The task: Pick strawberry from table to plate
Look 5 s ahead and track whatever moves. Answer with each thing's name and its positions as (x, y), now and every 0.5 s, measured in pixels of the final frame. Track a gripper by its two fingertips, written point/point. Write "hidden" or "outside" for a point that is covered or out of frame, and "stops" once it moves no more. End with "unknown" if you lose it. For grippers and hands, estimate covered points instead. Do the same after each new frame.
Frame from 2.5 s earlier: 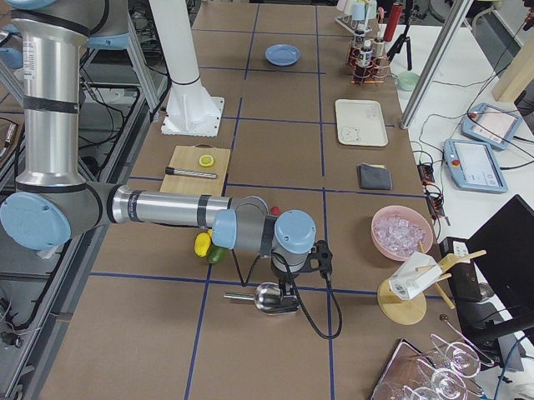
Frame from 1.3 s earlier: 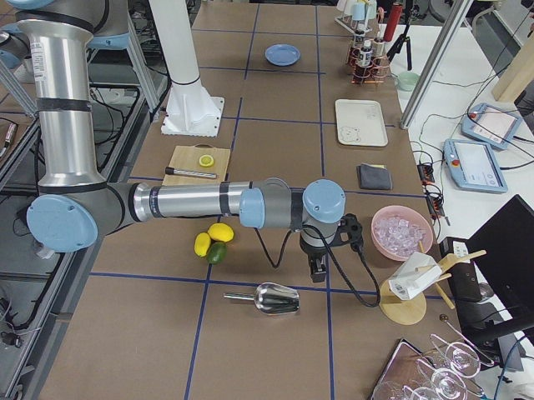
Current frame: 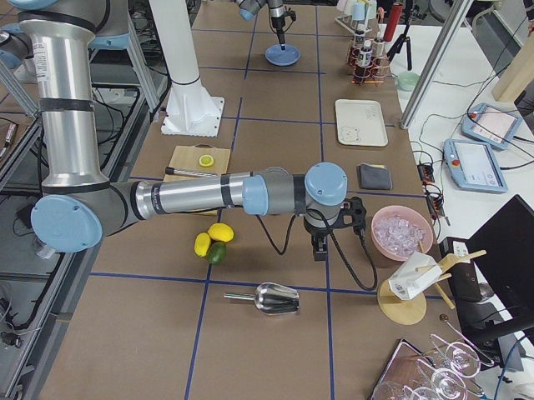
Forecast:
blue plate: (282, 55) (281, 55) (280, 54) (285, 69) (290, 83) (296, 97) (289, 108) (282, 116) stops
right gripper: (320, 261)/(320, 255) (321, 257)/(320, 252) (321, 253)/(320, 248) (314, 232)/(314, 227) (307, 211)/(307, 207) (300, 190)/(300, 186) (297, 190)/(297, 186) (291, 195)/(291, 191) (285, 208)/(285, 203) (282, 218)/(281, 212) (281, 218)/(280, 212)
left gripper: (284, 49)/(282, 46) (281, 47)/(280, 44) (278, 44)/(277, 42) (281, 59)/(279, 56) (284, 73)/(282, 70) (287, 87)/(284, 84) (282, 95)/(277, 92) (285, 91)/(277, 86) (293, 81)/(283, 77) (297, 77)/(287, 72) (297, 76)/(287, 72)

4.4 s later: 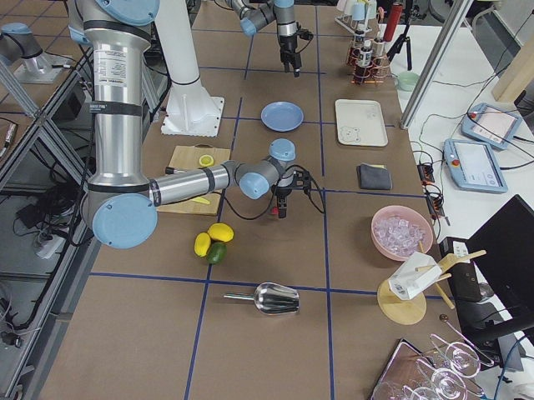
small red strawberry: (275, 211) (275, 211) (275, 211) (275, 210) (275, 207) (278, 180) (280, 144) (283, 109) (279, 107) (280, 110) (282, 114)
right gripper: (282, 217)/(281, 212) (281, 218)/(280, 212) (280, 218)/(279, 212) (279, 217)/(278, 211) (279, 210)/(278, 206) (280, 182)/(279, 179) (283, 147)/(281, 144) (285, 112)/(283, 109) (280, 109)/(279, 106) (281, 113)/(280, 109) (283, 116)/(282, 113)
left gripper: (297, 77)/(287, 72) (297, 76)/(287, 72) (298, 76)/(288, 72) (298, 76)/(288, 72) (298, 76)/(288, 72) (301, 67)/(293, 63) (306, 55)/(300, 51) (310, 43)/(307, 38) (310, 37)/(308, 32) stops

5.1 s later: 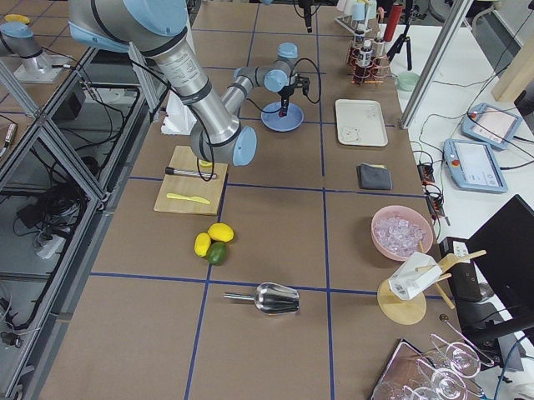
right gripper: (283, 117)/(282, 113) (284, 117)/(283, 114) (287, 117)/(287, 114) (294, 116)/(294, 112) (314, 133)/(315, 128) (312, 178)/(313, 173) (309, 224)/(311, 218) (307, 269)/(309, 263) (303, 288)/(304, 282) (299, 302)/(300, 296) (299, 301)/(301, 295)
left gripper: (310, 33)/(308, 28) (310, 32)/(308, 28) (311, 30)/(308, 27) (312, 26)/(310, 23) (315, 8)/(312, 5) outside outside outside outside outside outside

